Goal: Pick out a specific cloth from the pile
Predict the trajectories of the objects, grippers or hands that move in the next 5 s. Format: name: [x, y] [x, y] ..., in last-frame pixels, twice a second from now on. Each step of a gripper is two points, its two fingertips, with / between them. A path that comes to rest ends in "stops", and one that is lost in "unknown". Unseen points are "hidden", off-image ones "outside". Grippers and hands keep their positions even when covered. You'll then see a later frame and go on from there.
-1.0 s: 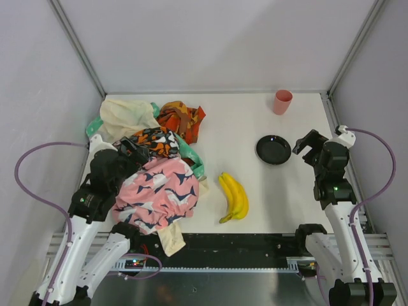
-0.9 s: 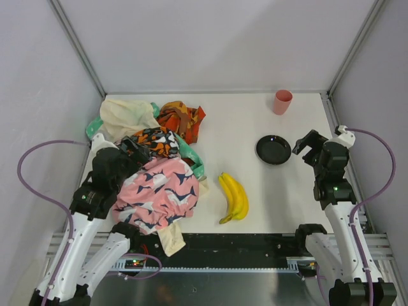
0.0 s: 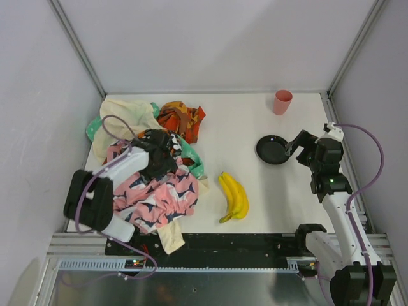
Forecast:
pink cloth with navy and white pattern: [154, 193] [153, 172] [148, 144] [142, 138] [142, 137] [137, 132] [134, 127] [128, 123] [118, 127] stops
black, orange and white camouflage cloth: [156, 144] [152, 119] [141, 83] [101, 105] [100, 106] [100, 106] [100, 106] [100, 106] hidden hidden hidden
green tie-dye cloth: [182, 163] [181, 165] [180, 168] [179, 168] [179, 168] [177, 170] [173, 175] [163, 170] [136, 145] [129, 140] [130, 140]
long cream cloth: [177, 219] [178, 199] [176, 169] [171, 152] [171, 152] [169, 153] [165, 155] [158, 146] [145, 113] [142, 105] [142, 105]
pale yellow cloth: [124, 124] [120, 123] [115, 126] [116, 146] [115, 149] [115, 150] [115, 150] [115, 152] [118, 160] stops
left gripper: [161, 175]/[173, 166] [156, 130]/[166, 128] [143, 78]/[151, 83] [126, 107]/[135, 107] [150, 92]/[161, 109] [174, 107]/[183, 127] [176, 139]/[184, 145] [162, 150]/[171, 147] [114, 124]/[121, 122] [103, 121]/[110, 118] [103, 123]/[111, 119]
right gripper: [286, 153]/[298, 161] [286, 153]/[298, 161] [286, 153]/[298, 161] [285, 154]/[297, 161] [284, 155]/[296, 162] [282, 155]/[295, 162] [281, 156]/[294, 162] [265, 159]/[278, 165] [203, 169]/[217, 176] [157, 180]/[169, 189] [152, 178]/[163, 188]

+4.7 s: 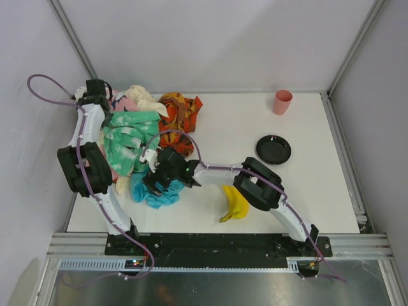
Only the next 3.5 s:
green tie-dye cloth: [129, 140] [131, 140] [133, 141] [143, 144] [149, 147] stops
blue cloth: [157, 185] [166, 184] [177, 177] [221, 142] [293, 131] [315, 168] [306, 187] [306, 187]
left gripper: [103, 122]/[110, 119] [104, 124]/[111, 120] [107, 125]/[116, 120] [129, 127]/[141, 119] [146, 123]/[162, 118] [149, 107]/[164, 126] [148, 118]/[163, 138] [142, 120]/[157, 142]
right gripper: [145, 182]/[159, 194] [157, 176]/[166, 185] [172, 166]/[177, 172] [227, 137]/[231, 144] [300, 134]/[302, 140] [316, 168]/[320, 174] [307, 171]/[316, 181] [305, 157]/[317, 168]

